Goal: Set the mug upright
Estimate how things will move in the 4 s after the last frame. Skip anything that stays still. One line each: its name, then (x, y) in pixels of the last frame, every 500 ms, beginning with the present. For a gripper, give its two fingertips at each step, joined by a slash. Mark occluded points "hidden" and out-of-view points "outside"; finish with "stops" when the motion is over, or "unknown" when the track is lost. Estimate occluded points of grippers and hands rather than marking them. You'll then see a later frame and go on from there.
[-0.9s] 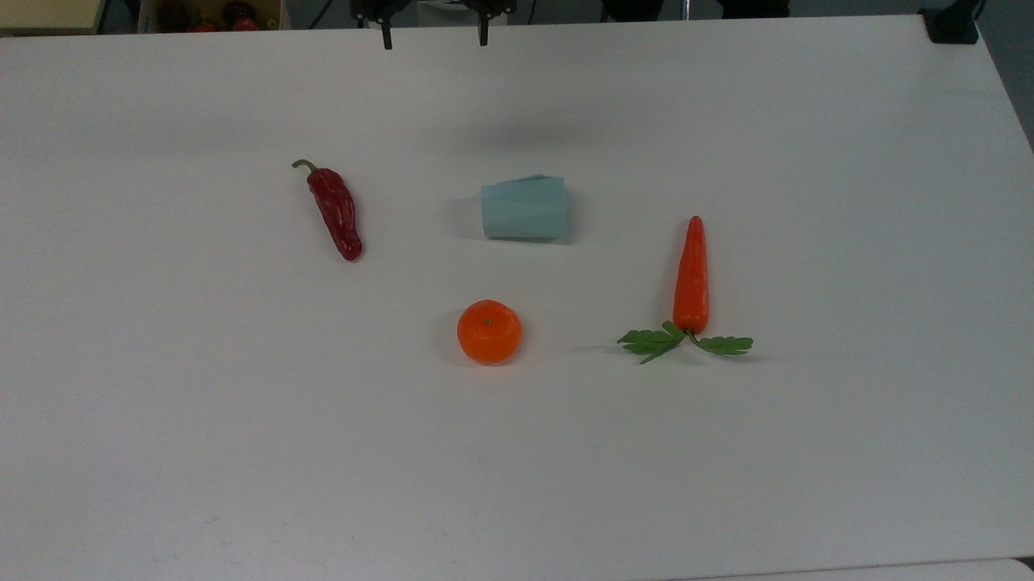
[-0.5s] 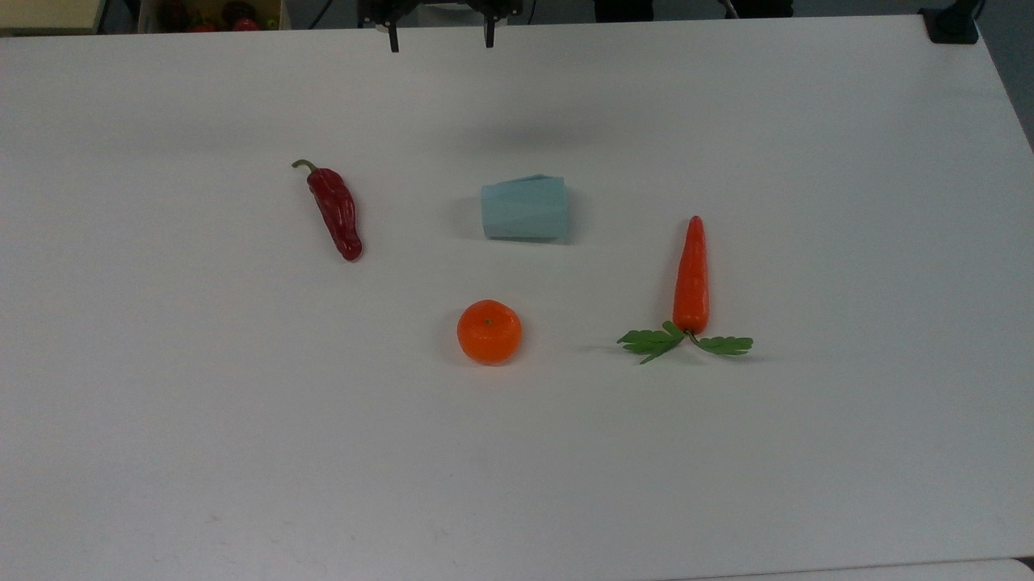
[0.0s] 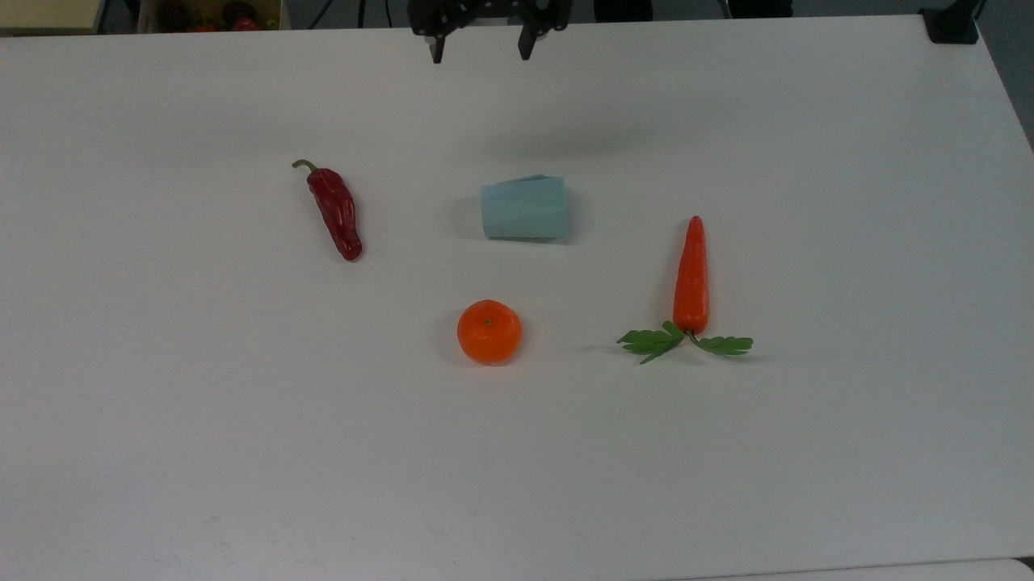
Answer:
light blue faceted mug: (525, 208) (525, 208) (525, 208) (525, 208) (506, 205) (499, 199) (527, 187) (540, 211) (540, 211)
black two-finger gripper: (436, 63)/(525, 60) (507, 86)/(579, 99) (533, 138)/(584, 160) (521, 176)/(560, 192) (499, 191)/(520, 202) (479, 186)/(492, 194) (497, 186)/(506, 192) (506, 224)/(520, 228) (449, 178)/(514, 177)

